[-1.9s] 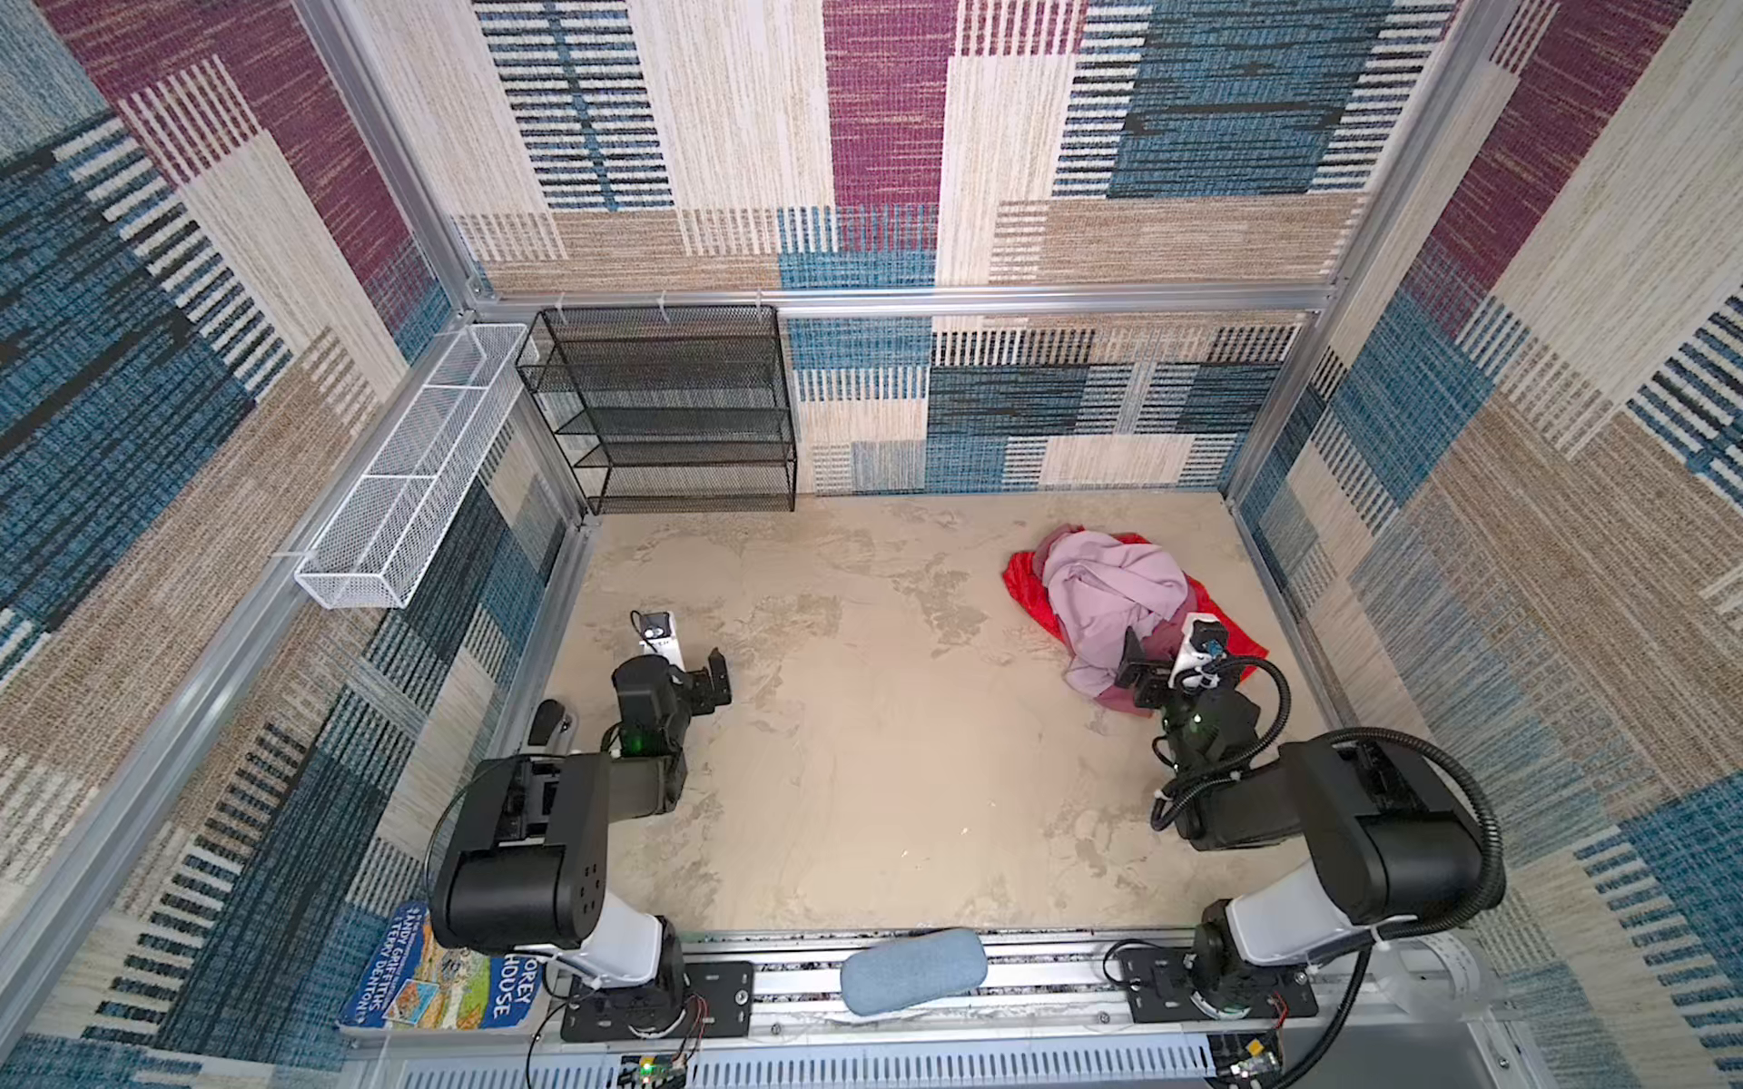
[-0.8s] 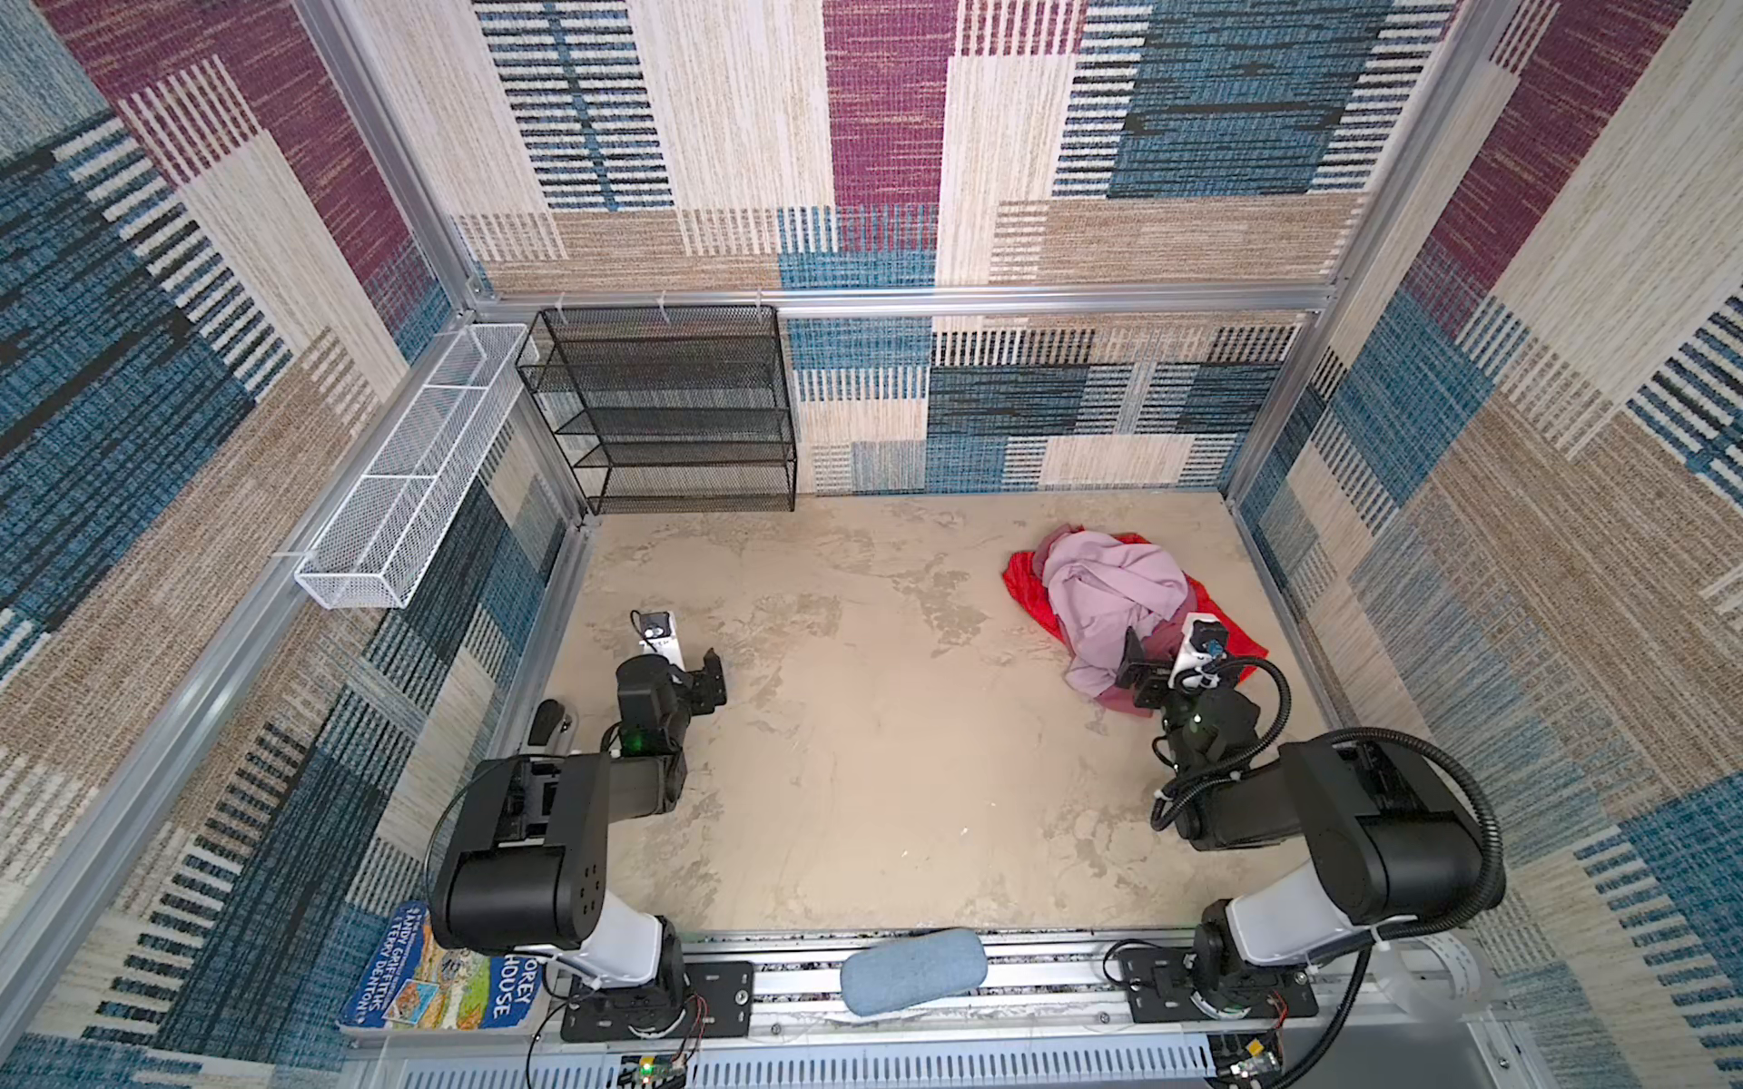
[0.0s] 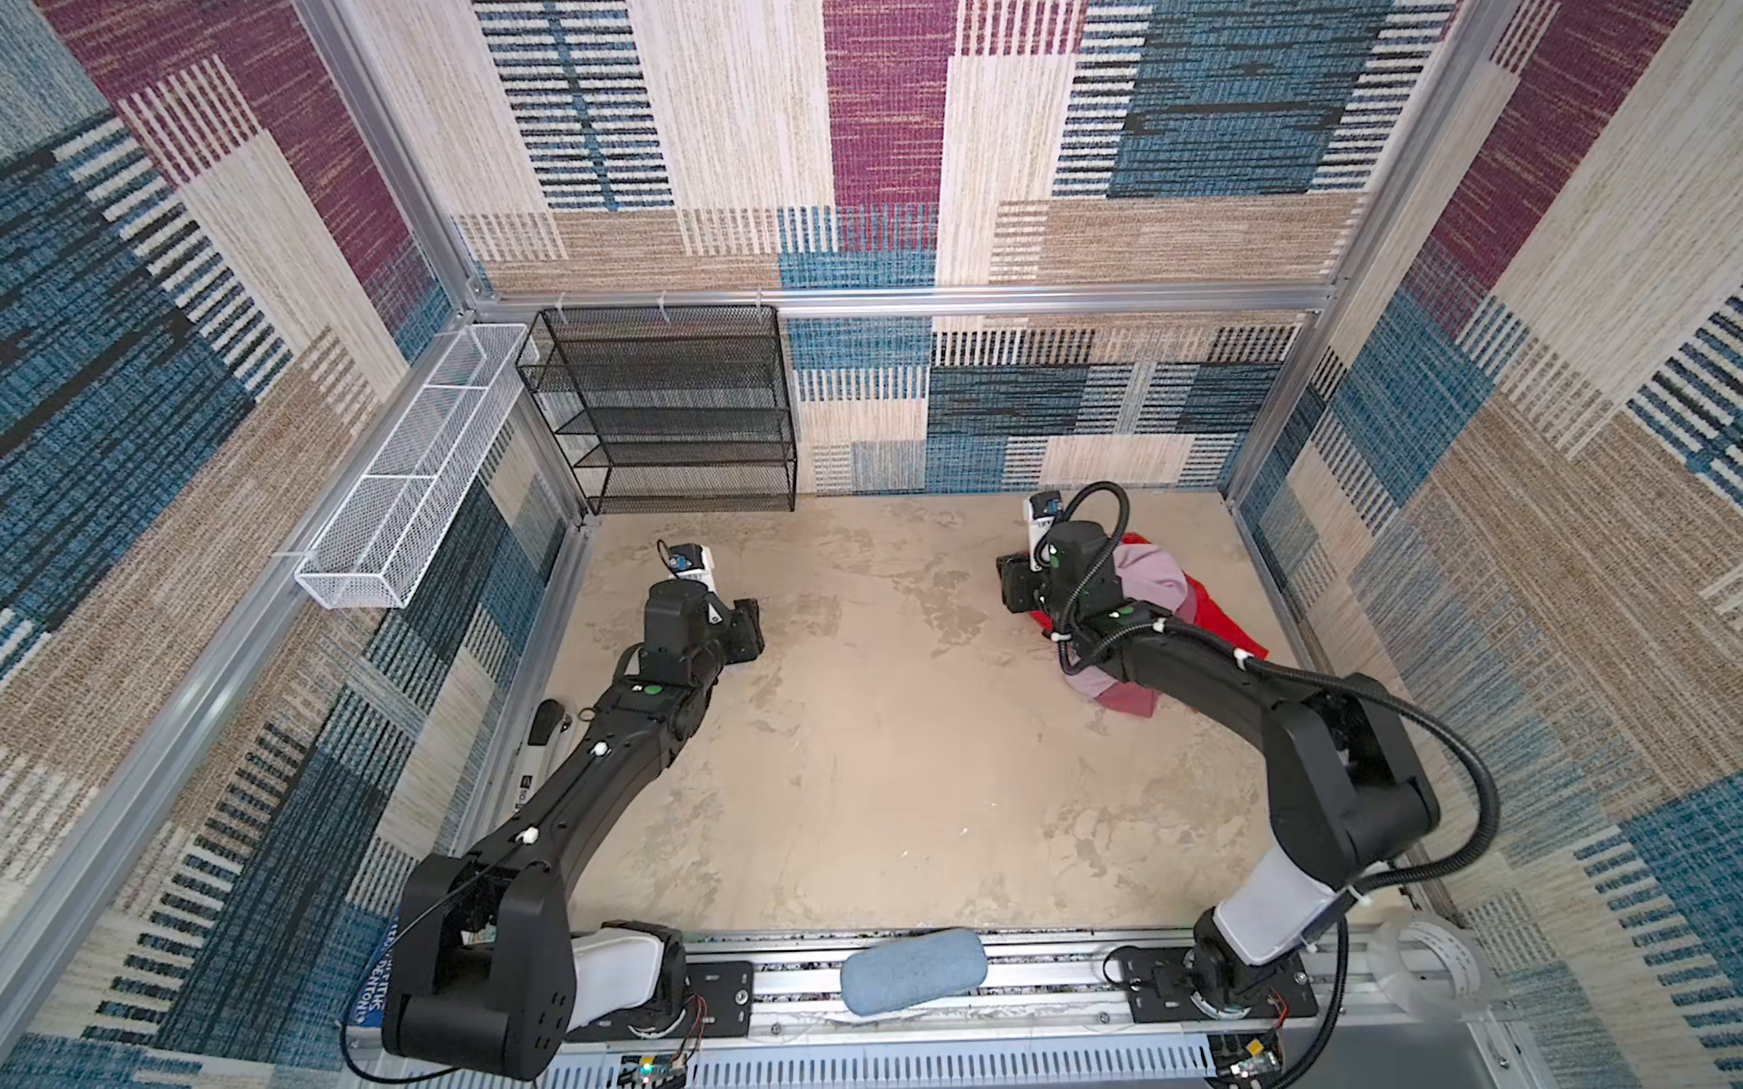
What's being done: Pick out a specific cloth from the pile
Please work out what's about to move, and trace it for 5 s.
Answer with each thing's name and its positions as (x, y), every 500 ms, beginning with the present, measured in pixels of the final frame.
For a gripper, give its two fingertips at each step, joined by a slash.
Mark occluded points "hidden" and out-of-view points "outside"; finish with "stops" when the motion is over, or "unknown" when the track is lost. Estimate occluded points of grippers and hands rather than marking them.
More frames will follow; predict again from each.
red cloth: (1119, 604) (1119, 604) (1119, 604) (1119, 604) (1111, 601) (1101, 591) (1094, 574) (1088, 554) (1082, 535) (1073, 496) (1051, 465)
lilac cloth: (1111, 599) (1111, 599) (1111, 599) (1111, 599) (1108, 604) (1117, 601) (1138, 600) (1159, 606) (1180, 611) stops
robot's left gripper: (715, 612)/(755, 605) (715, 626)/(754, 617) (716, 630)/(755, 621) (717, 627)/(756, 618) (718, 618)/(756, 609) (725, 610)/(762, 600) (726, 603)/(763, 593) (723, 596)/(760, 586) (719, 583)/(757, 572) (707, 578)/(746, 567) (698, 579)/(738, 568)
robot's right gripper: (1001, 561)/(1035, 556) (992, 584)/(1020, 581) (1002, 589)/(1029, 586) (1016, 591)/(1028, 589) (1027, 558)/(1030, 557) (1062, 512)/(1065, 512) (1093, 476)/(1096, 477) (1117, 441)/(1120, 442) (1143, 384)/(1147, 384) (1143, 302)/(1147, 302) (1114, 250)/(1117, 249)

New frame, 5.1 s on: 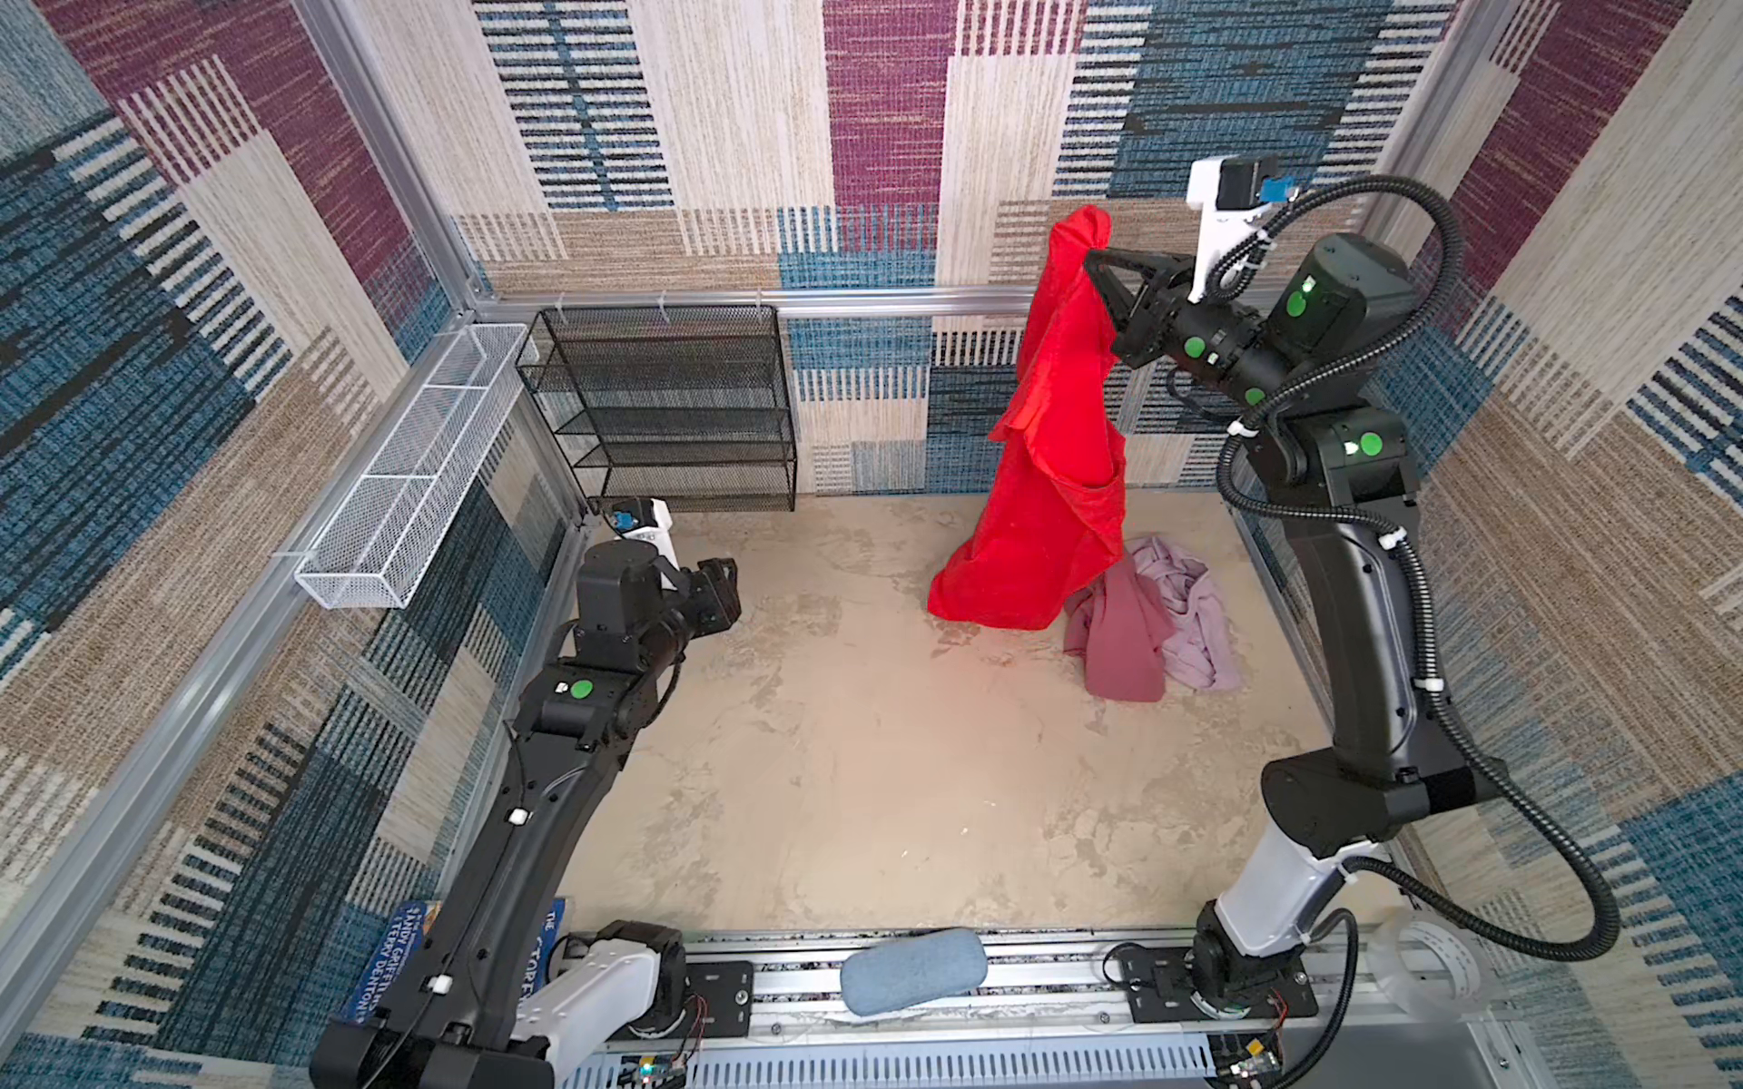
red cloth: (1046, 460) (931, 476) (825, 569) (773, 627) (763, 662) (756, 673) stops
robot's left gripper: (693, 576)/(733, 564) (653, 594)/(698, 581) (627, 619)/(674, 605) (614, 635)/(662, 620) (612, 643)/(660, 628) (623, 649)/(670, 634) (693, 642)/(733, 633) (818, 689)/(851, 688) (854, 705)/(882, 705) (856, 711)/(881, 712) (864, 711)/(866, 711)
robot's right gripper: (1087, 256)/(1090, 255) (953, 274)/(955, 272) (792, 376)/(793, 374) (701, 482)/(702, 480) (668, 578)/(669, 577) (668, 627)/(682, 614) (760, 606)/(782, 594) (888, 594)/(912, 589) (930, 580)/(958, 578) (948, 591)/(978, 590) (953, 591)/(984, 590)

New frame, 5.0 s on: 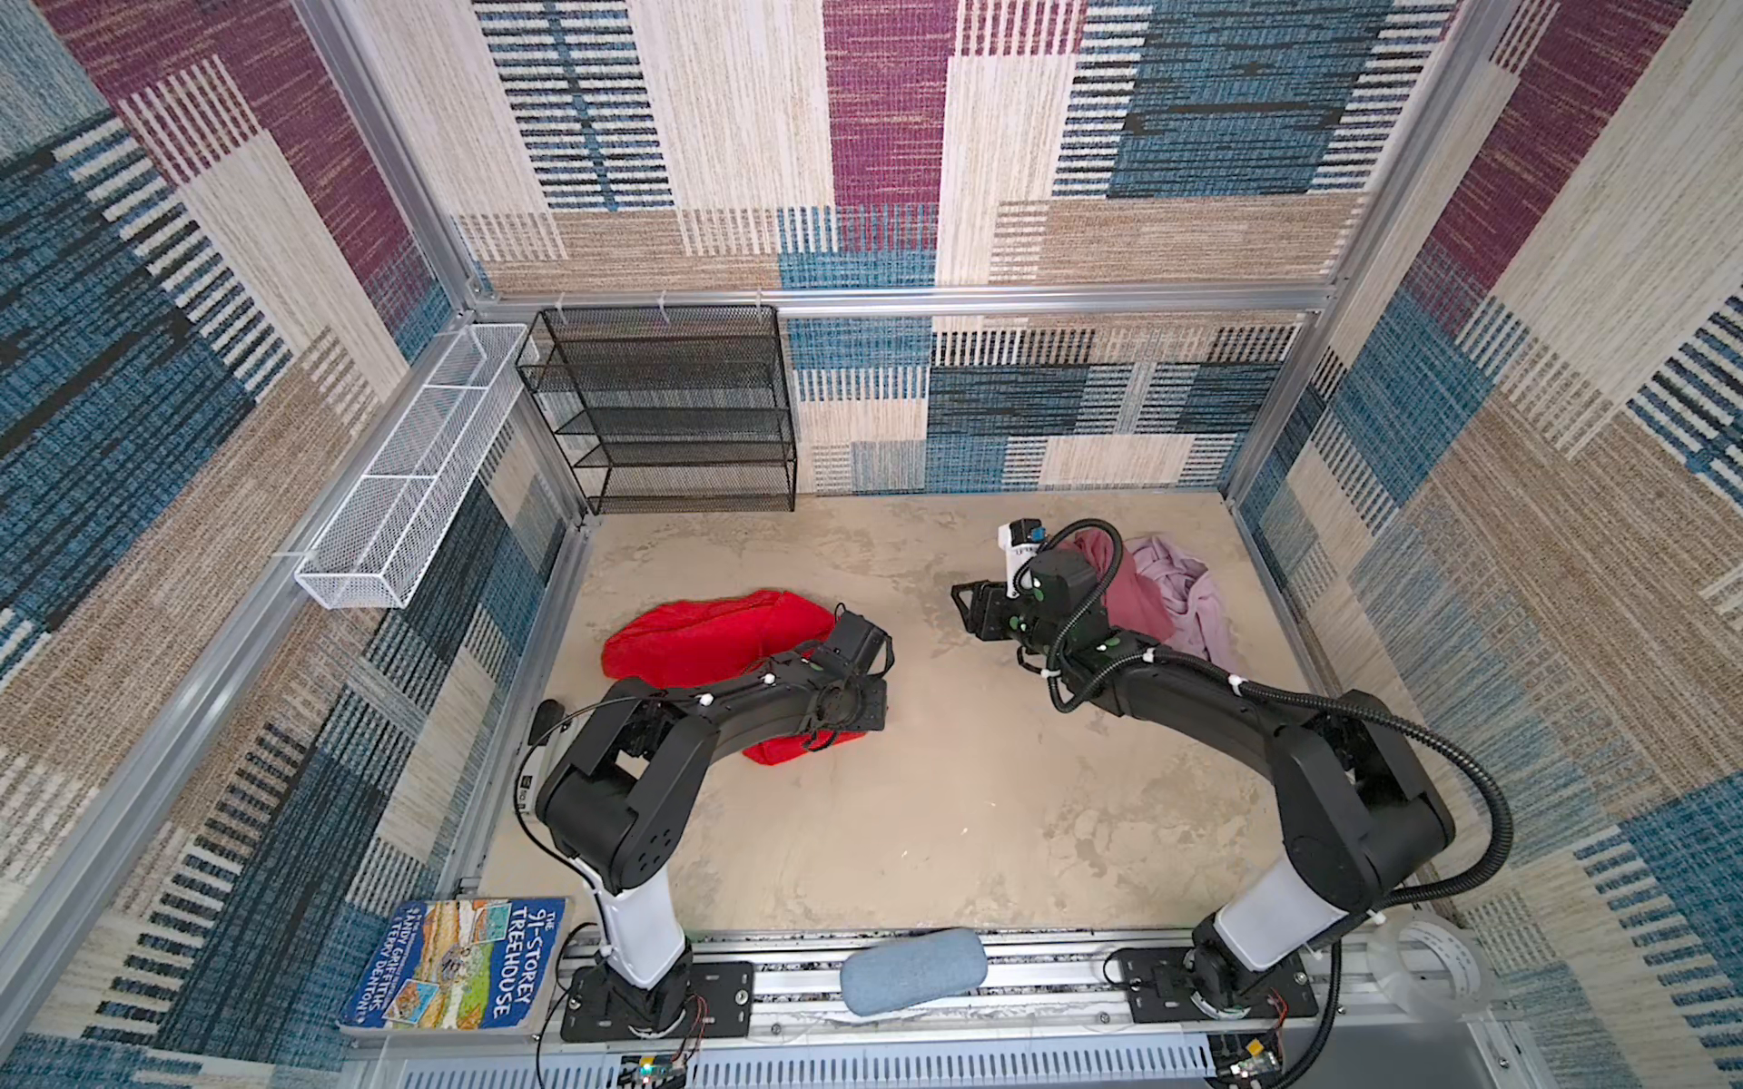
red cloth: (744, 667) (746, 667) (798, 659) (806, 648) (782, 653) (773, 659) stops
robot's left gripper: (864, 711)/(866, 711) (874, 678)/(877, 678) (893, 608)/(895, 608) (835, 578)/(837, 578) (737, 608)/(739, 607) (696, 629)/(698, 628) (668, 667)/(671, 666) (650, 680)/(673, 666) (697, 640)/(725, 628) (852, 617)/(872, 616) (890, 616)/(916, 616)

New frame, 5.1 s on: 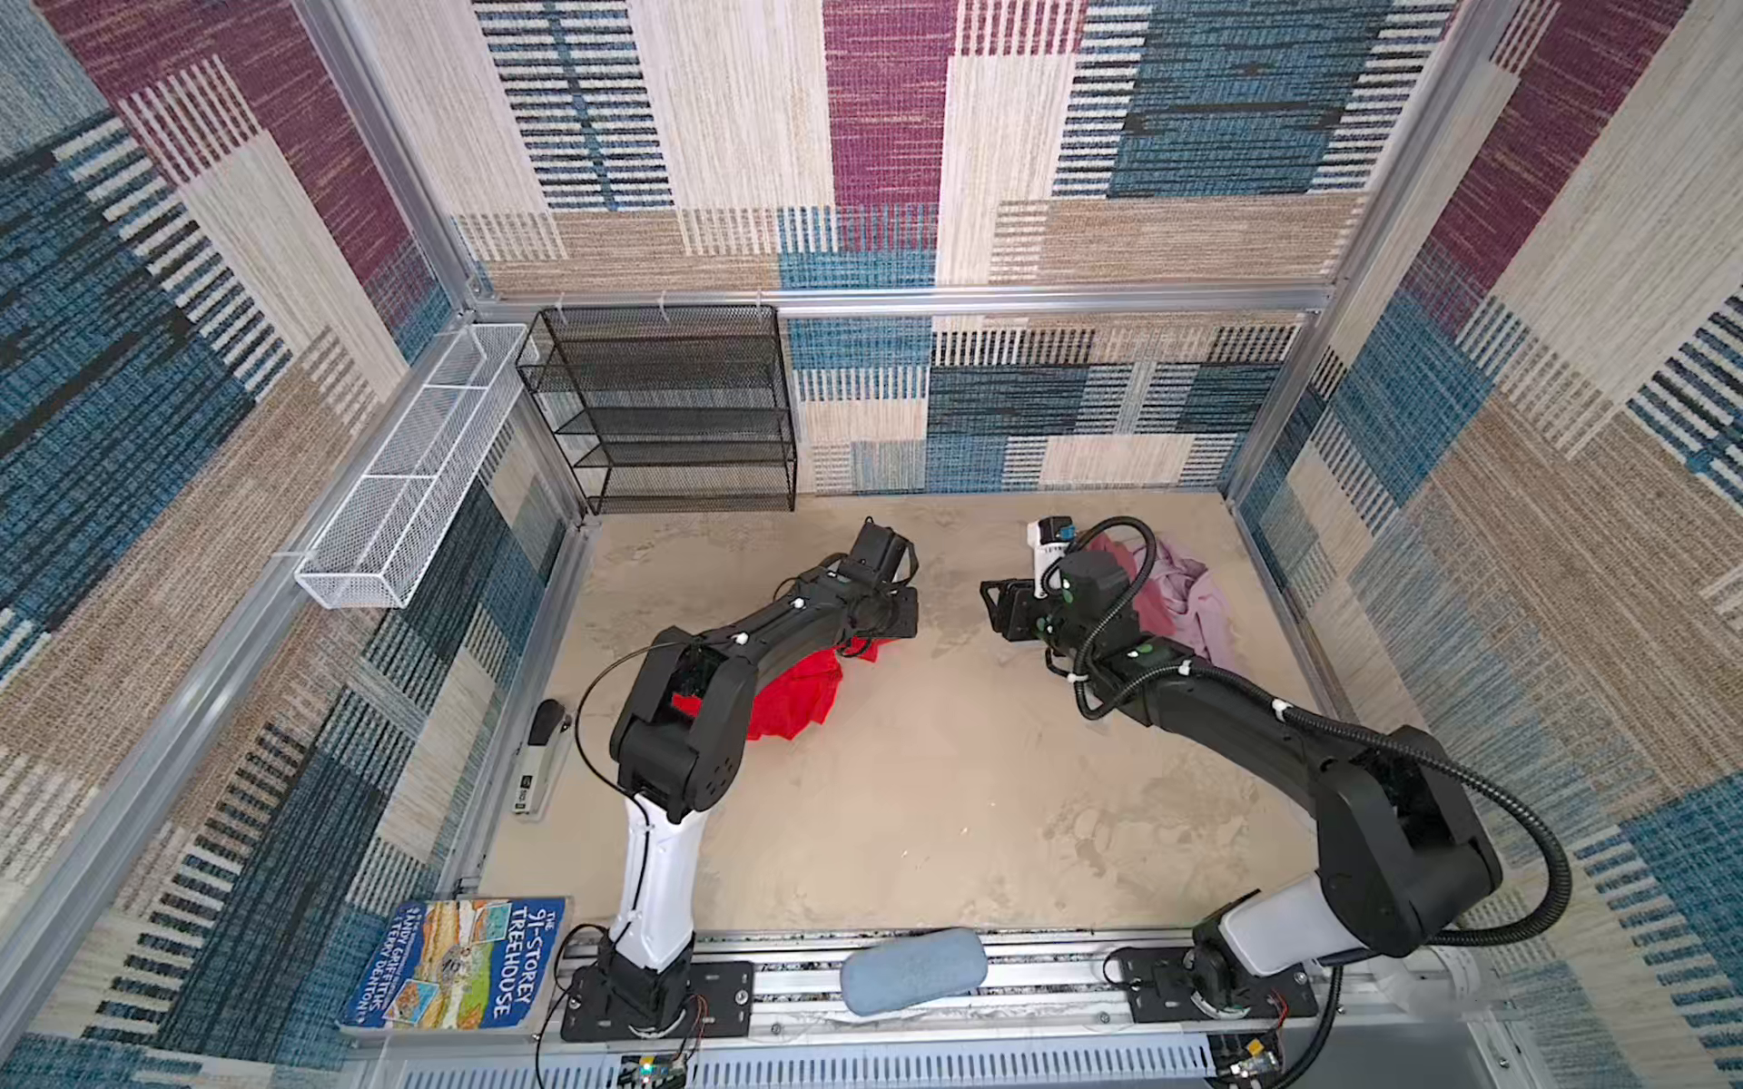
robot's left gripper: (889, 618)/(915, 618) (887, 631)/(907, 631) (892, 631)/(894, 631) (899, 583)/(900, 583) (820, 579)/(822, 579) (733, 618)/(735, 617) (698, 660)/(699, 658) (702, 680)/(703, 679) (692, 645)/(707, 636) (779, 659)/(793, 656) (784, 682)/(795, 678)

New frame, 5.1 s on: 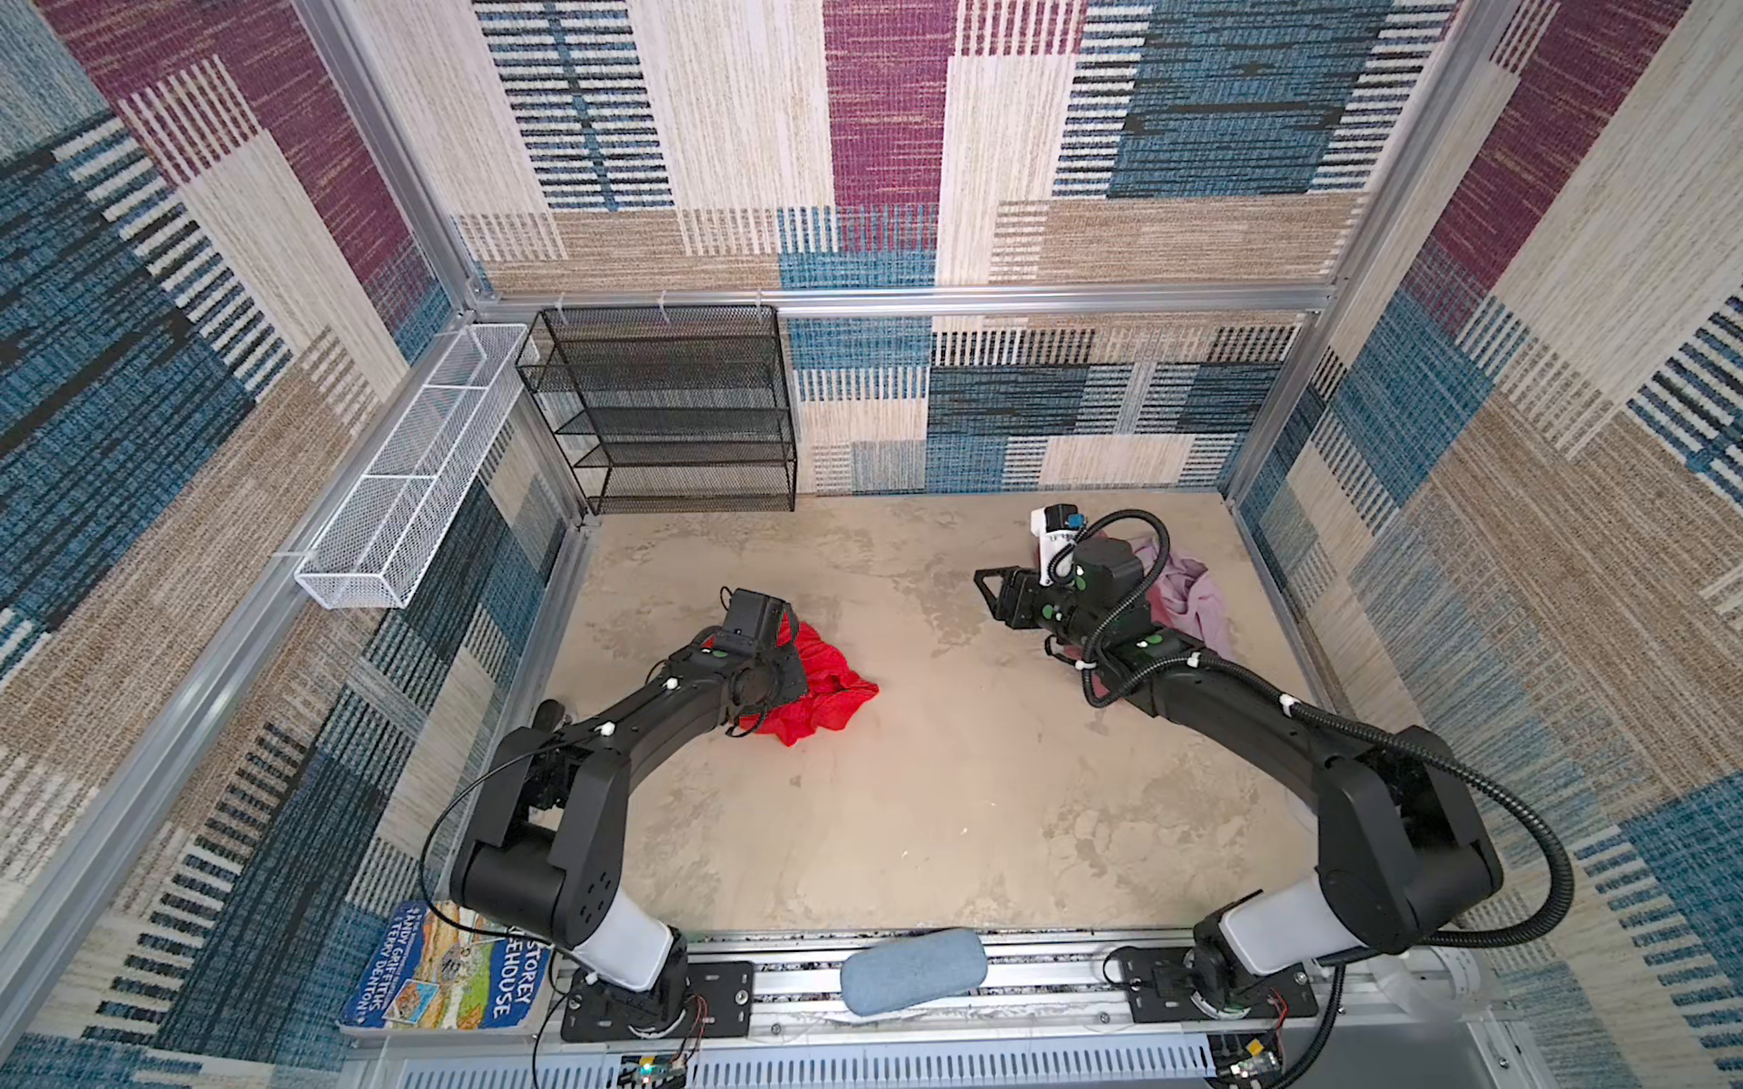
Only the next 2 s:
red cloth: (782, 672) (740, 651) (695, 617) (682, 606) (679, 605)
robot's left gripper: (780, 683)/(791, 680) (734, 671)/(744, 665) (688, 620)/(696, 614) (689, 605)/(738, 581) (650, 661)/(710, 652)
robot's right gripper: (977, 575)/(1005, 576) (975, 559)/(1005, 560) (973, 556)/(1004, 558) (1000, 546)/(1061, 546) (1128, 636)/(1202, 646)

